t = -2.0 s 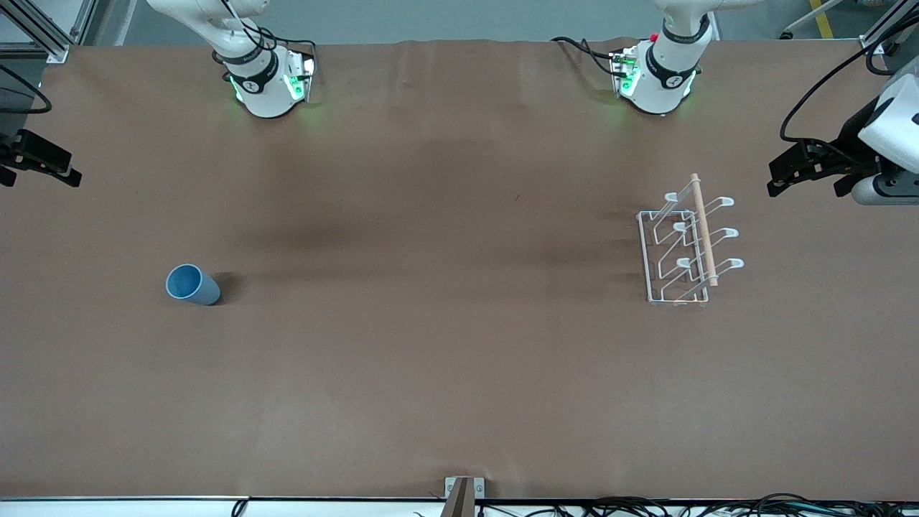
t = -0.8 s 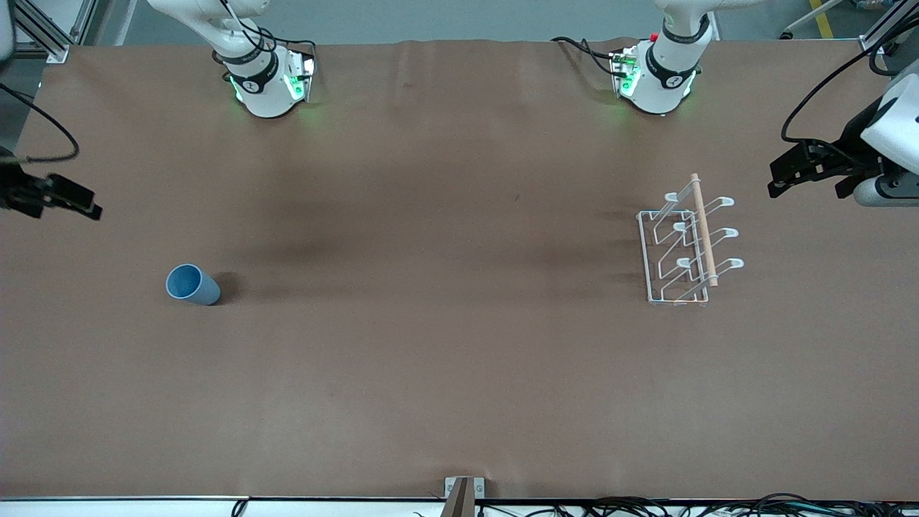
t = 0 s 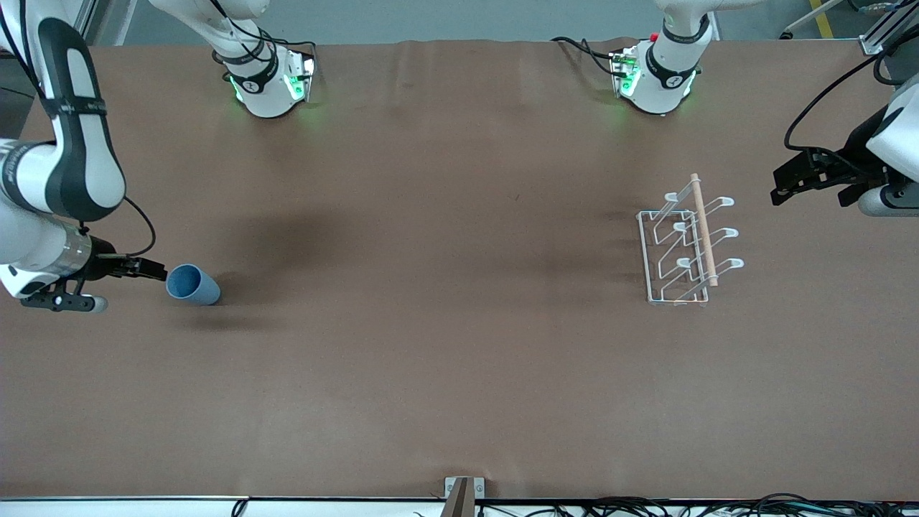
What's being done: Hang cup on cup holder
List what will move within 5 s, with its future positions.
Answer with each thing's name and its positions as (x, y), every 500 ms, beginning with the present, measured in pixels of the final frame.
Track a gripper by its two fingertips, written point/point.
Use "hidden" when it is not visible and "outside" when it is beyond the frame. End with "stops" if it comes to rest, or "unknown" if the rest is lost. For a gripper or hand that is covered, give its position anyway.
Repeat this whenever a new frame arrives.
blue cup: (192, 284) (192, 284) (193, 284) (205, 276) (265, 263) (366, 243) (429, 237) (437, 229) (437, 220) (432, 215) (427, 210)
robot's left gripper: (776, 200)/(838, 201) (778, 200)/(840, 202) (773, 198)/(837, 202) (767, 197)/(831, 201) (700, 180)/(762, 194) (653, 162)/(713, 182) (536, 114)/(585, 147) (465, 132)/(499, 174) (441, 157)/(466, 202) (431, 171)/(453, 215) (429, 177)/(449, 220)
robot's right gripper: (120, 272)/(161, 275) (150, 277)/(187, 280) (170, 284)/(188, 285) (180, 281)/(182, 281) (239, 263)/(240, 263) (359, 244)/(360, 244) (421, 241)/(422, 241) (428, 230)/(429, 230) (432, 217)/(432, 217) (425, 215)/(426, 214) (426, 210)/(426, 209)

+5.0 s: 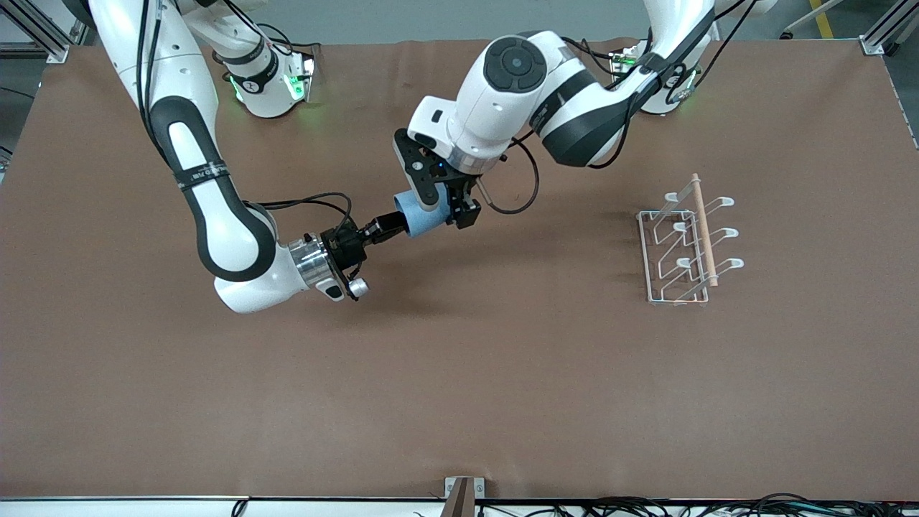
blue cup: (427, 210) (453, 218) (479, 226) (507, 235) (605, 262) (693, 282) (727, 267) (719, 256) (707, 260) (693, 260) (672, 268)
robot's left gripper: (429, 178)/(448, 221) (427, 192)/(442, 224) (438, 192)/(452, 224) (520, 223)/(534, 254) (629, 272)/(641, 307) (721, 267)/(729, 304) (747, 254)/(748, 290) (733, 244)/(732, 278) (727, 249)/(725, 281) (714, 245)/(713, 280) (697, 231)/(705, 268)
robot's right gripper: (426, 210)/(426, 209) (426, 207)/(426, 207) (435, 206)/(435, 206) (403, 223)/(404, 216) (312, 243)/(327, 232) (186, 254)/(220, 239) (84, 226)/(134, 215) (37, 210)/(96, 206) (19, 207)/(83, 207) (21, 198)/(83, 198) (33, 188)/(92, 189)

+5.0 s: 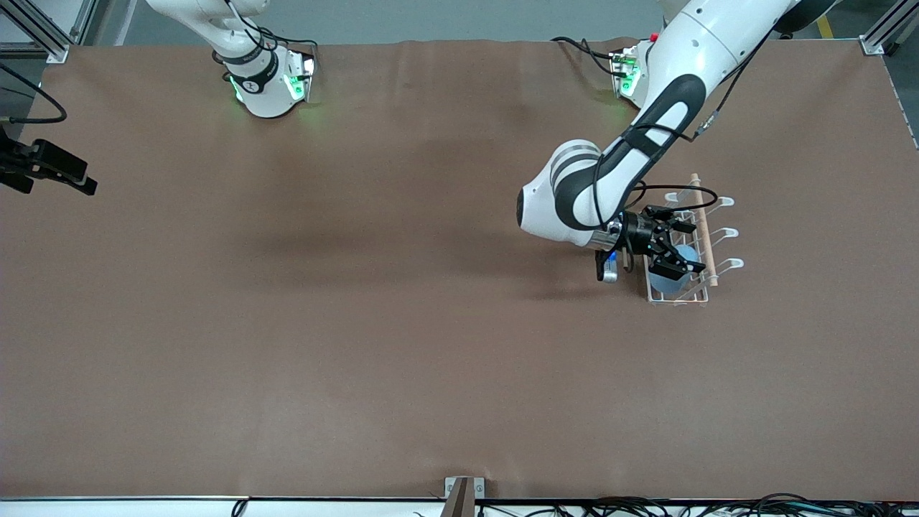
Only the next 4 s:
robot's left gripper: (696, 231)/(705, 267) (669, 221)/(707, 249) (615, 215)/(667, 222) (627, 198)/(687, 200) (649, 164)/(716, 162) (685, 160)/(751, 157) (756, 142)/(823, 139) (780, 147)/(844, 141) (771, 151)/(834, 151)

